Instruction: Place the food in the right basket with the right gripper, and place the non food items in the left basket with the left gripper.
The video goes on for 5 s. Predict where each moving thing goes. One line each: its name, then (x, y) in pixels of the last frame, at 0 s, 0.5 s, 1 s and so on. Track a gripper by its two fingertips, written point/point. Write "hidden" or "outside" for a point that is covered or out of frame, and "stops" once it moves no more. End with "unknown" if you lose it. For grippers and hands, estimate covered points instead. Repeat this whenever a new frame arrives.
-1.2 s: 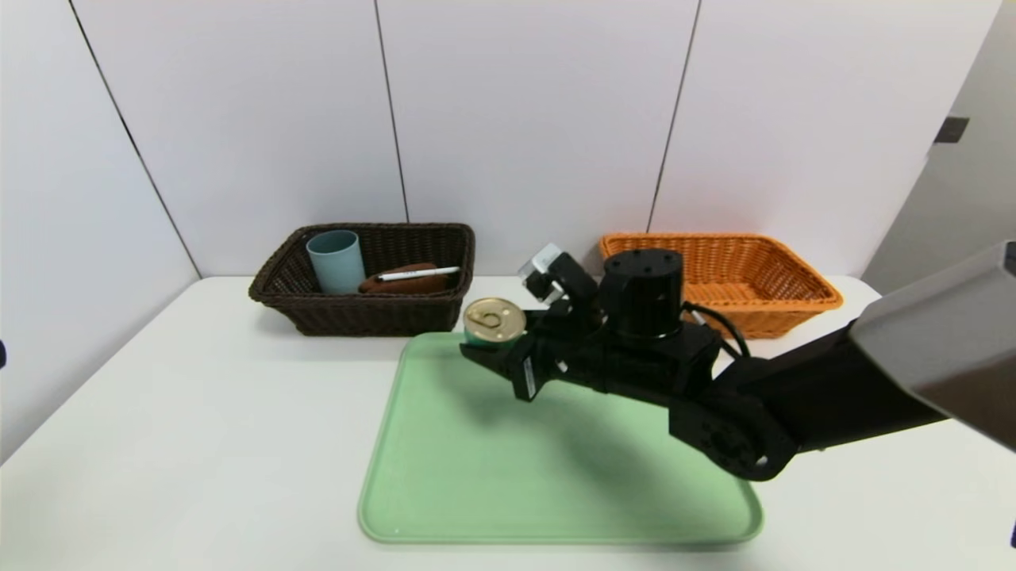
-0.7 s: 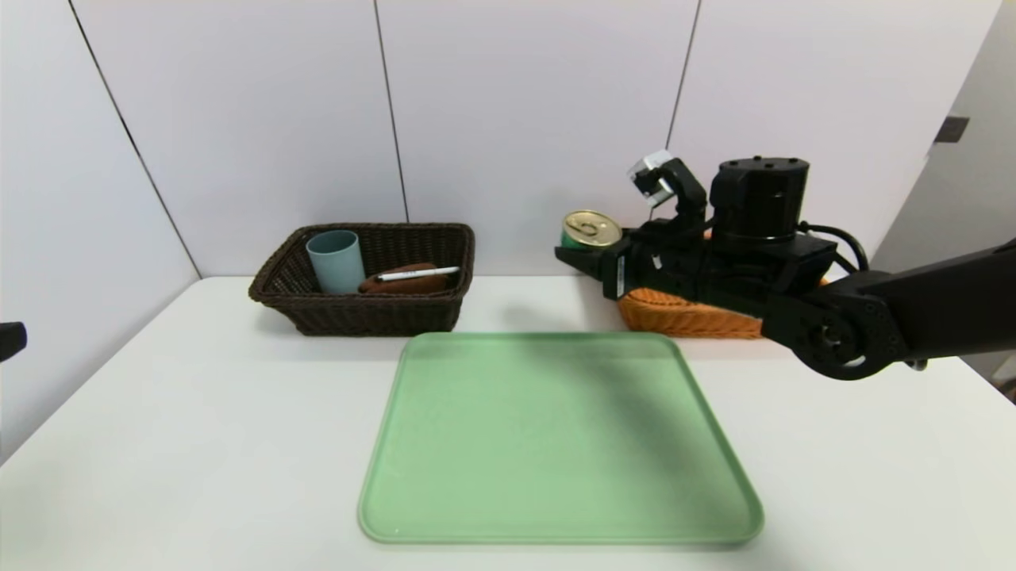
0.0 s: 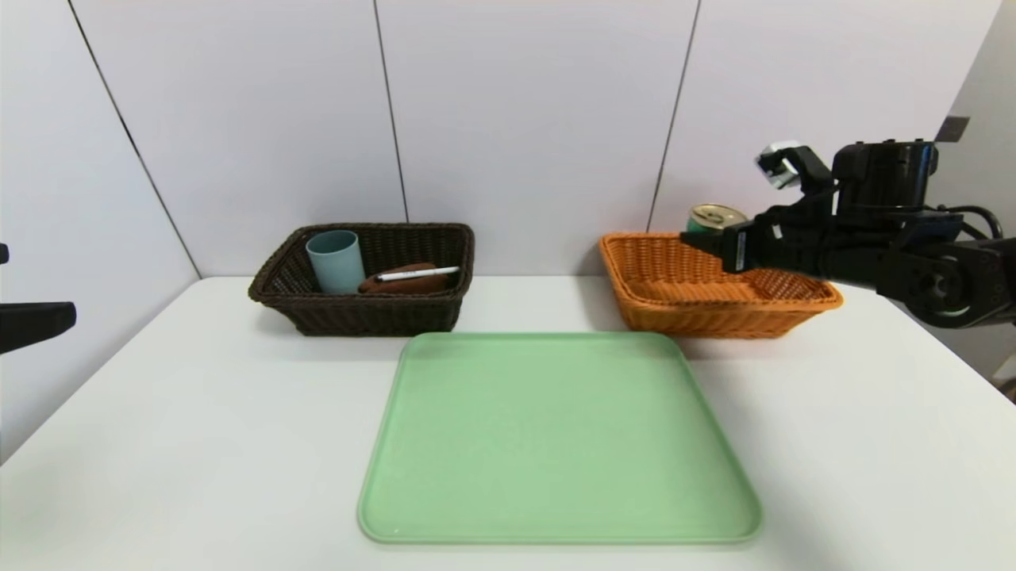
small green can with gold lid: (716, 225) (737, 231) (725, 244) (710, 271) (702, 292) stops
robot's left gripper: (6, 255)/(68, 302) (12, 258)/(71, 305) (13, 258)/(72, 305) (11, 263)/(70, 311) (4, 262)/(63, 311) outside/(55, 276) (5, 189)/(69, 226) outside/(39, 252) outside outside outside
robot's right gripper: (688, 238)/(718, 229) (718, 243)/(749, 237) (710, 256)/(740, 251) (691, 268)/(728, 260) (690, 261)/(736, 252) (719, 217)/(775, 210) (801, 203)/(877, 195) (969, 241)/outside outside outside outside

